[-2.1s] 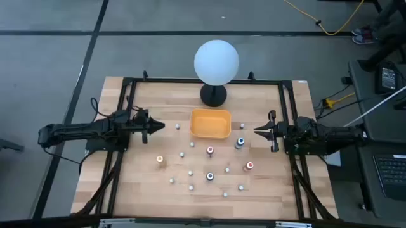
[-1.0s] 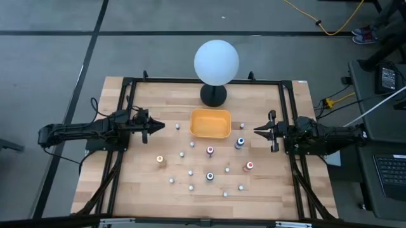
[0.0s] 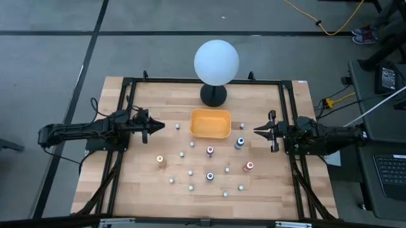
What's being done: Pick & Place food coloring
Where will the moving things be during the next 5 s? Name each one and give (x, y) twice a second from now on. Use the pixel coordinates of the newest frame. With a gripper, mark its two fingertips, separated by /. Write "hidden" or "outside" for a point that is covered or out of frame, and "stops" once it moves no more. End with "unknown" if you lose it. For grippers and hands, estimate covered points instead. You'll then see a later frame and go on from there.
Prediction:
small white-capped food coloring bottle: (178, 127) (178, 127) (178, 127) (178, 127) (178, 127) (178, 127) (178, 127) hidden hidden hidden (192, 114)
robot's left gripper: (166, 126)/(166, 127) (166, 125)/(166, 127) (165, 118)/(165, 119) (161, 106)/(162, 107) (161, 102)/(162, 103) (168, 114)/(169, 118) (172, 117)/(173, 124) (177, 125)/(178, 131) (178, 126)/(178, 130) (179, 125)/(179, 127) (191, 111)/(191, 114)
robot's right gripper: (254, 132)/(254, 129) (254, 132)/(254, 129) (254, 131)/(254, 129) (255, 129)/(255, 127) (262, 116)/(263, 114) (254, 112)/(255, 110) stops

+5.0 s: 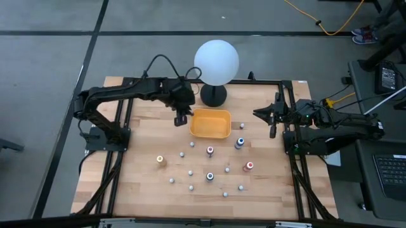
small white-capped food coloring bottle: (192, 114) (199, 124) hidden hidden hidden hidden hidden hidden (205, 122) (206, 123) hidden
robot's left gripper: (191, 111)/(191, 114) (199, 122)/(199, 124) (199, 122)/(199, 125) (200, 122)/(200, 125) (200, 119)/(200, 122) (199, 119)/(199, 122) (199, 118)/(199, 121) (199, 118)/(199, 121) (199, 118)/(199, 121) (203, 117)/(202, 122) (204, 117)/(202, 123)

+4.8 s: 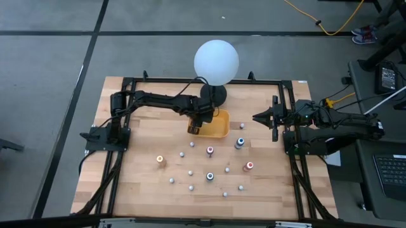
robot's left gripper: (203, 117)/(202, 123) (203, 118)/(201, 124) (204, 120)/(202, 125) (204, 121)/(201, 126) (206, 120)/(203, 125) (206, 121)/(203, 126) (208, 118)/(205, 124) (202, 117)/(201, 123) (197, 117)/(197, 123) (200, 122)/(203, 126) (198, 126)/(201, 129)

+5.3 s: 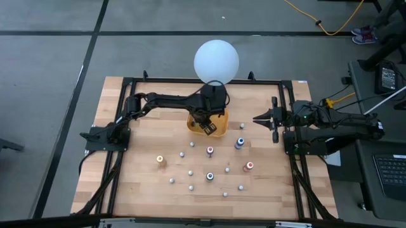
small white-capped food coloring bottle: (193, 124) (192, 124) (192, 124) (191, 125) (191, 125) (191, 125) hidden (230, 90) (237, 84) (234, 90) (233, 91)
robot's left gripper: (201, 121)/(203, 124) (197, 122)/(200, 128) (193, 120)/(197, 127) (191, 122)/(195, 129) (193, 122)/(195, 127) (196, 122)/(197, 124) (209, 114)/(210, 116) (219, 109)/(220, 111) (238, 78)/(239, 81) (233, 88)/(234, 91) (233, 87)/(233, 91)
robot's right gripper: (253, 121)/(253, 119) (253, 121)/(253, 119) (253, 121)/(253, 119) (255, 121)/(255, 119) (255, 120)/(256, 118) (255, 120)/(256, 118) (256, 120)/(256, 117) (255, 119)/(255, 116) (258, 98)/(259, 95) (245, 99)/(244, 88) (234, 100)/(233, 84)

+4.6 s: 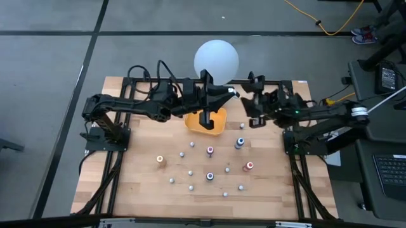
small white-capped food coloring bottle: (233, 92) (233, 91) (233, 90) (232, 91) (226, 96) (219, 101) (216, 104) stops
robot's left gripper: (233, 88)/(233, 92) (233, 87)/(233, 90) (234, 86)/(234, 89) (233, 86)/(234, 93) (203, 84)/(204, 96) (206, 94)/(207, 105) (211, 93)/(211, 104) (213, 98)/(212, 110) (212, 98)/(212, 109) (213, 101)/(213, 108) (216, 103)/(216, 107)
robot's right gripper: (240, 97)/(240, 83) (235, 99)/(234, 84) (235, 97)/(235, 89) (235, 96)/(235, 90) (224, 101)/(223, 96) (220, 105)/(219, 100) stops

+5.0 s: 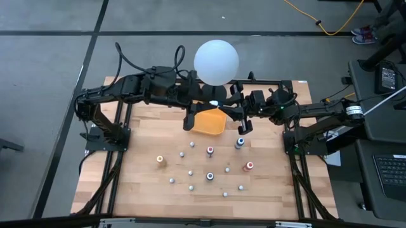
small white-capped food coloring bottle: (216, 104) (215, 103) (211, 112) (205, 122) (200, 121) hidden hidden hidden hidden hidden hidden
robot's left gripper: (216, 103)/(216, 107) (215, 103)/(215, 107) (207, 100)/(207, 104) (201, 116)/(201, 119) (198, 119)/(199, 121) (199, 119)/(201, 121) (199, 119)/(200, 121) (196, 114)/(197, 116) stops
robot's right gripper: (219, 106)/(218, 101) (219, 107)/(217, 100) (217, 112)/(216, 99) (236, 108)/(236, 94) (237, 113)/(237, 100) (236, 110)/(237, 97) stops

